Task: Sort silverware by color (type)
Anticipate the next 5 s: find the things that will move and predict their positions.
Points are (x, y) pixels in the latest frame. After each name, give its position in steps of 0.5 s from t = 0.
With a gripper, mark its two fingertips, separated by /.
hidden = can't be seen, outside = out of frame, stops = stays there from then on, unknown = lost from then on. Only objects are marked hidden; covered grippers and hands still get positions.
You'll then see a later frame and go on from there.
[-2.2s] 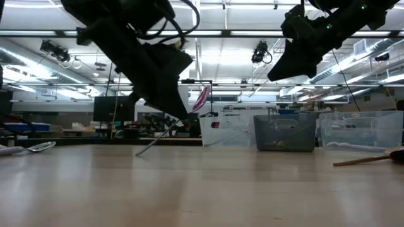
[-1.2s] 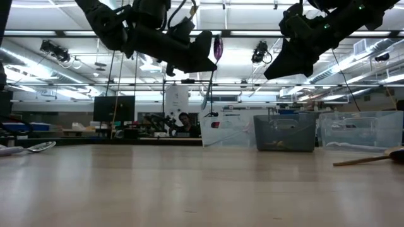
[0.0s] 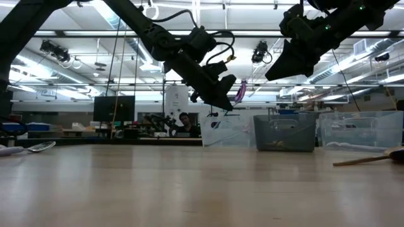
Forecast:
pink spoon with teal handle: (230, 107) (228, 134) stops
wooden spoon: (374, 158) (374, 158) (374, 158) (374, 158) (374, 158) (374, 158) (374, 158) (373, 159) (368, 156) (346, 142) (309, 117)
robot's left gripper: (232, 109)/(233, 109) (230, 111)/(234, 110) (222, 100)/(226, 99) (232, 89)/(237, 87) (233, 87)/(237, 84) (222, 94)/(226, 91) (206, 101)/(210, 99) (199, 103)/(203, 101) (198, 103)/(202, 101) (200, 103)/(204, 101) (202, 101)/(206, 100)
robot's right gripper: (266, 76)/(268, 79) (267, 77)/(268, 80) (278, 89)/(279, 91) (298, 84)/(295, 88) (348, 108)/(341, 112) (370, 151)/(358, 150) (383, 162)/(369, 159) (382, 167)/(370, 164) (369, 166)/(367, 166) (338, 144)/(337, 143) (300, 114)/(299, 113)

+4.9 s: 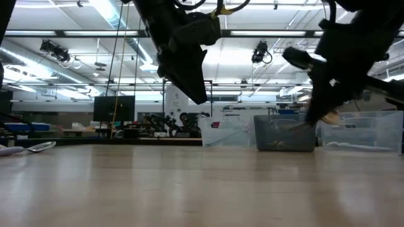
wooden spoon: (313, 122) (294, 94) (291, 88) (292, 101) (290, 117) (286, 137) stops
robot's left gripper: (201, 102)/(204, 101) (202, 101)/(206, 100) (202, 101)/(206, 100) (202, 101)/(206, 99) (203, 101)/(207, 99) (203, 100)/(207, 99) (204, 100)/(208, 98) (205, 100)/(209, 98) (212, 96)/(217, 94) stops
robot's right gripper: (309, 123)/(308, 122) (287, 94)/(286, 93) (287, 90)/(286, 89) (288, 104)/(287, 104) (286, 113)/(286, 113) (285, 114)/(284, 114) (279, 90)/(279, 90) (275, 65)/(275, 65) (271, 49)/(270, 49) (277, 34)/(277, 35) (305, 36)/(304, 36)

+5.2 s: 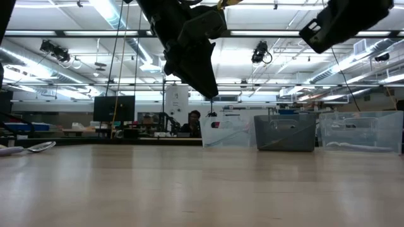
pink spoon with green handle: hidden hidden hidden hidden hidden hidden (401, 163) (359, 145) (311, 125) (285, 109) (260, 76)
robot's left gripper: (211, 96)/(216, 94) (211, 97)/(215, 95) (210, 97)/(214, 95) (210, 97)/(214, 96) (209, 97)/(213, 96) (209, 97)/(214, 96) (211, 96)/(215, 95) (207, 98)/(211, 97) (191, 106)/(194, 105) (176, 108)/(177, 110) (179, 106)/(181, 108)
robot's right gripper: (322, 45)/(320, 46) (363, 74)/(361, 75) outside outside outside outside outside (360, 129)/(352, 127) (315, 125)/(310, 123) (288, 110)/(284, 107) (254, 78)/(252, 76)

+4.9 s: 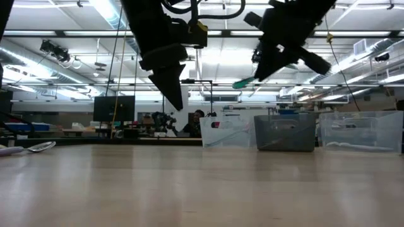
pink spoon with green handle: (264, 75) (245, 82) (240, 88) (241, 98) (237, 118) (237, 123) (234, 121) (229, 110) (230, 107) (231, 93) (233, 97)
robot's left gripper: (179, 106)/(180, 108) (173, 107)/(174, 109) (176, 107)/(177, 108) (180, 105)/(181, 107) (183, 105)/(184, 106) (183, 106)/(184, 107) (183, 106)/(185, 107) (183, 106)/(185, 107) (183, 106)/(184, 107) (168, 102)/(169, 103) (169, 94)/(170, 95)
robot's right gripper: (260, 80)/(257, 78) (242, 85)/(240, 84) (234, 90)/(232, 88) (234, 97)/(232, 95) (232, 117)/(230, 115) (232, 125)/(231, 123) (229, 119)/(227, 117) (223, 109)/(222, 107) (224, 106)/(222, 104) (225, 92)/(223, 89) (228, 95)/(226, 93)

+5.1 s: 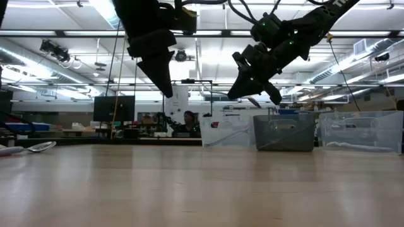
wooden spoon: (285, 139) (285, 139) (285, 139) (285, 139) (288, 140) (292, 141) stops
pink spoon with green handle: (233, 97) (239, 105) (264, 121) (276, 131) (280, 131) (283, 131) (287, 131) (282, 115) (257, 78) (239, 92) (228, 108)
gray plastic bin: (284, 132) (284, 132) (284, 132) (284, 132) (288, 132) (291, 132) (295, 131) stops
clear plastic bin: (360, 132) (360, 132) (360, 132) (360, 132) (363, 132) (366, 131) stops
robot's left gripper: (169, 94)/(170, 95) (171, 93)/(172, 95) (172, 93)/(173, 94) (173, 94)/(174, 95) (175, 93)/(176, 94) (175, 93)/(176, 94) (174, 92)/(175, 93) (174, 92)/(175, 93) (172, 92)/(173, 94) (161, 62)/(162, 63) (162, 63)/(163, 64)
robot's right gripper: (229, 96)/(227, 94) (235, 102)/(232, 99) (237, 105)/(232, 99) (256, 93)/(259, 92) (273, 125)/(277, 123) (275, 129)/(279, 128) (274, 132)/(276, 131) (273, 115)/(275, 115) (248, 71)/(248, 70) (226, 88)/(226, 86) (222, 109)/(221, 108)

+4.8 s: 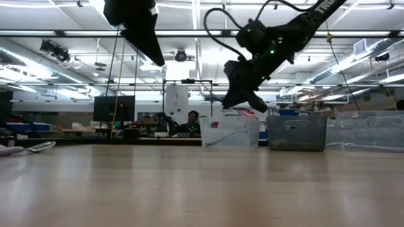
pink spoon with green handle: (228, 104) (227, 114) (226, 125) (225, 127) (225, 127) (225, 127) (225, 127) (225, 127) (225, 127) (225, 127) (231, 124)
robot's left gripper: (162, 63)/(163, 64) (162, 63)/(163, 64) (162, 63)/(163, 64) (165, 64)/(166, 65) (173, 82)/(174, 84) (187, 96)/(188, 98) (188, 112)/(187, 121) (199, 110)/(198, 117) (200, 112)/(199, 116) (203, 114)/(202, 115) (210, 110)/(210, 110)
robot's right gripper: (224, 106)/(223, 104) (225, 114)/(224, 113) (227, 117)/(224, 113) (225, 105)/(222, 100) (241, 74)/(241, 74) (264, 63)/(262, 66) (284, 60)/(282, 62) (290, 67)/(289, 69) stops

